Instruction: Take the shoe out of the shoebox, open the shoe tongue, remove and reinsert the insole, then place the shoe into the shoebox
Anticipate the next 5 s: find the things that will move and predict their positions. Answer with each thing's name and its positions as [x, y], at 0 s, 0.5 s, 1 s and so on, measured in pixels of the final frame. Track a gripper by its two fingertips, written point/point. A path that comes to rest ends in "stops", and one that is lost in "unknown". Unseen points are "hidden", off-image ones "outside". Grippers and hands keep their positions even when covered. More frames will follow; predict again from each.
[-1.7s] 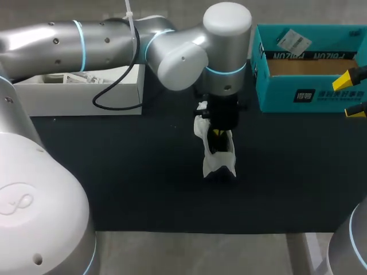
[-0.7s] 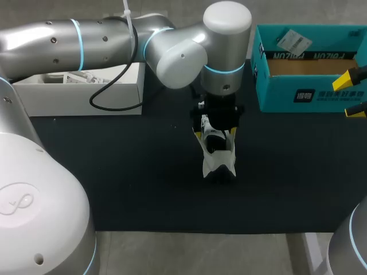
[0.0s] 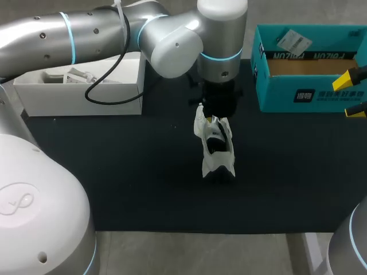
white sneaker with black logo: [216, 143] [216, 143] [216, 143] [216, 143] [216, 143] [216, 143] [216, 143] [216, 143] [217, 142] [218, 141] [221, 132]
robot's left gripper: [218, 119]/[211, 121] [209, 115]/[209, 115] [212, 132]/[212, 132] [216, 131]/[216, 131] [217, 121]/[217, 121] [214, 136]/[214, 136] [216, 139]/[218, 155] [215, 155]/[218, 172] [218, 163]/[222, 178] [223, 170]/[224, 173] [229, 164]/[229, 168]

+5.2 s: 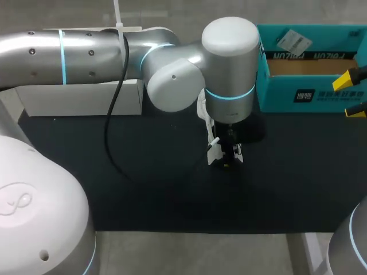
white sneaker with black logo: [221, 128] [224, 118] [225, 90] [226, 61] [218, 40] [194, 30] [170, 20] [132, 10] [102, 4] [95, 2] [76, 4]
robot's left gripper: [228, 161]/[228, 165] [228, 154]/[229, 157] [226, 117]/[226, 121] [224, 78]/[224, 83] [223, 79]/[223, 83] [203, 62]/[202, 65] [158, 44]/[156, 47] [116, 26]/[114, 29] [81, 21]/[80, 23] [82, 20]/[81, 23] [61, 18]/[59, 21]

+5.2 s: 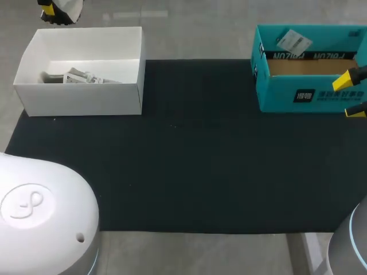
white sneaker with black logo: [65, 5] [50, 3] [44, 5] [41, 3] [42, 3] [46, 2] [59, 2] [66, 3] [67, 4] [69, 5] [71, 11]
robot's left gripper: [53, 11]/[51, 14] [39, 2]/[38, 4] [36, 9]/[35, 11] [32, 5]/[31, 7] [32, 5]/[31, 7] [26, 4]/[23, 6] [21, 4]/[17, 5] [20, 1]/[15, 0] outside outside outside

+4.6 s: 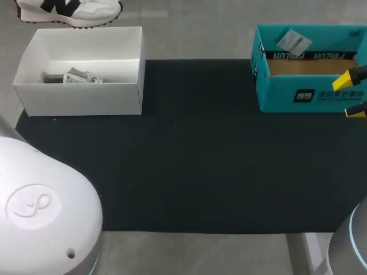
white sneaker with black logo: [69, 6] [72, 13] [75, 22] [79, 41] [82, 53] [85, 62] [87, 66] stops
robot's left gripper: outside outside [30, 18]/[26, 18] [37, 38]/[33, 37] [43, 51]/[40, 51] [46, 61]/[43, 61] [51, 66]/[47, 66] [60, 60]/[41, 57] [54, 53]/[30, 50] [49, 54]/[30, 53] [43, 69]/[30, 69]

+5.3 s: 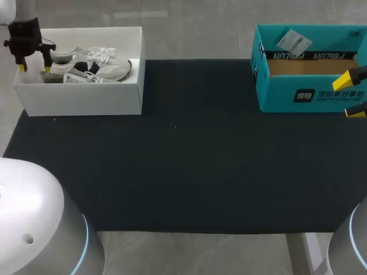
white sneaker with black logo: [81, 88] [81, 88] [81, 88] [81, 88] [80, 87] [79, 74] [77, 54] [81, 37] [89, 35] [101, 36] [127, 59]
robot's left gripper: [47, 73]/[28, 71] [51, 72]/[31, 72] [46, 79]/[34, 79] [48, 83]/[36, 83] [44, 87]/[39, 87] [40, 76]/[37, 75] [37, 55]/[34, 55] [32, 34]/[29, 34] [33, 34]/[30, 34] [55, 34]/[51, 34] [77, 51]/[74, 50]

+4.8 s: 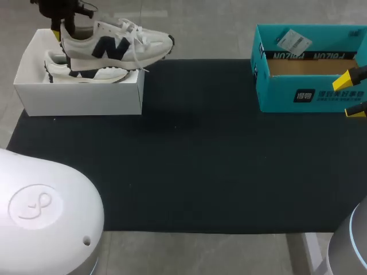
white sneaker with black logo: [115, 47] [144, 76] [178, 108] [189, 109] [202, 108] [202, 108] [213, 125] [221, 143] [222, 158] [217, 160] [220, 158]
robot's left gripper: [66, 42]/[63, 42] [93, 71]/[90, 71] [125, 98]/[122, 97] [133, 97]/[130, 96] [144, 99]/[141, 98] [144, 99]/[141, 98] [154, 110]/[151, 109] [167, 127]/[164, 126] [169, 146]/[167, 145] [168, 156]/[165, 155] [171, 153]/[168, 152]

